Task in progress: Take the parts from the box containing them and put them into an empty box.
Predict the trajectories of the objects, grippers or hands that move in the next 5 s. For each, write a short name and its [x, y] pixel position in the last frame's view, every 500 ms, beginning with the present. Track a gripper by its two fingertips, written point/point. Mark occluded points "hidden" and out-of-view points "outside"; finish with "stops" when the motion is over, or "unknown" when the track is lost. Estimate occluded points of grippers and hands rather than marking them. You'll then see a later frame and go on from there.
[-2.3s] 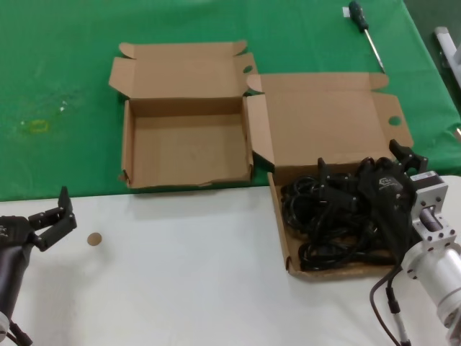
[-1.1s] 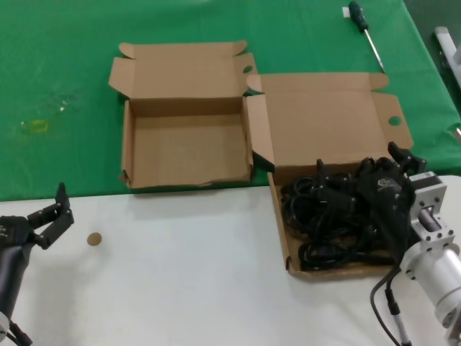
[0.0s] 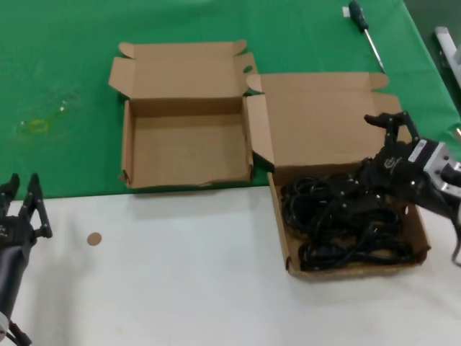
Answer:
bundled black power cord: [331, 196] [331, 196] [331, 196] [331, 196] [333, 195] [332, 193] [330, 189] [272, 170] [213, 150] [178, 143] [180, 150]
robot's right gripper: [329, 182]/[368, 120] [354, 214]/[355, 140] [361, 226]/[345, 156] [357, 225]/[341, 165] [347, 205]/[338, 168] [347, 195]/[343, 177] [344, 179]/[343, 173] [311, 151]/[310, 145] [232, 134]/[232, 127] [193, 138]/[193, 132] [190, 130]/[190, 125]

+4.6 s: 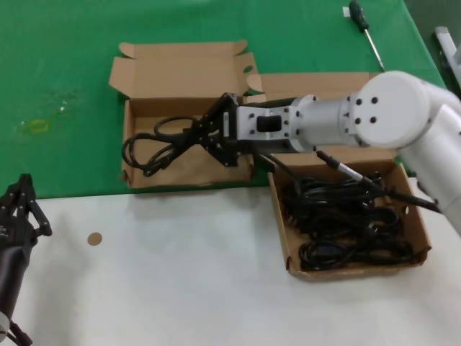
bundled black power cord: [172, 143] [183, 152] [187, 156] stops
robot's left gripper: [25, 179]/[31, 179] [25, 179]/[31, 179] [25, 179]/[31, 179] [25, 179]/[31, 179] [22, 179]/[33, 179] [9, 182]/[44, 180] outside/[56, 183] outside/[64, 187] stops
robot's right gripper: [190, 137]/[190, 131] [188, 130]/[188, 124] [182, 139]/[182, 119] [188, 145]/[189, 104] [187, 155]/[195, 95] [190, 158]/[218, 92] [210, 154]/[255, 98] [248, 153]/[305, 111] [298, 158]/[364, 134] [323, 163]/[391, 146] [323, 163]/[392, 146]

